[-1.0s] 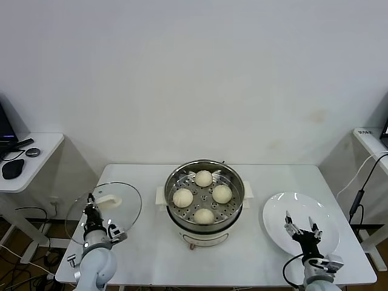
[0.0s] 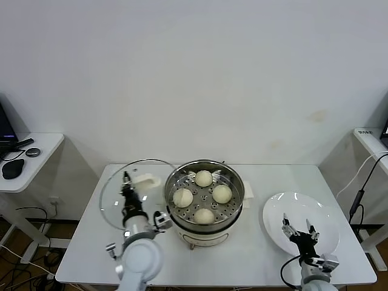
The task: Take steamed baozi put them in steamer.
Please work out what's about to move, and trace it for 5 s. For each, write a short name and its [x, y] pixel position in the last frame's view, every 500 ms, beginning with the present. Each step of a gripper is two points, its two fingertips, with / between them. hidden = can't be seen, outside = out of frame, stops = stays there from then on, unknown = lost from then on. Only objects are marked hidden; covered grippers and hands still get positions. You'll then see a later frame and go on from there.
glass lid with white handle: [139, 195] [190, 189] [200, 190] [206, 191] stops
robot's left gripper: [124, 172]/[125, 174] [177, 163]/[178, 165] [200, 162]/[201, 164] [199, 166]/[200, 168] [197, 169]/[198, 171] [196, 170]/[196, 172] [198, 172]/[198, 175] [203, 169]/[206, 183] [178, 167]/[191, 186] [130, 187]/[156, 200] [116, 225]/[145, 232]
robot's right gripper: [309, 219]/[288, 212] [311, 222]/[289, 215] [311, 222]/[289, 216] [308, 223]/[286, 216] [306, 223]/[285, 217] [305, 224]/[283, 218] [304, 223]/[282, 218] [304, 224]/[282, 218] [304, 224]/[281, 221] [297, 224]/[273, 224] [295, 228]/[270, 231]

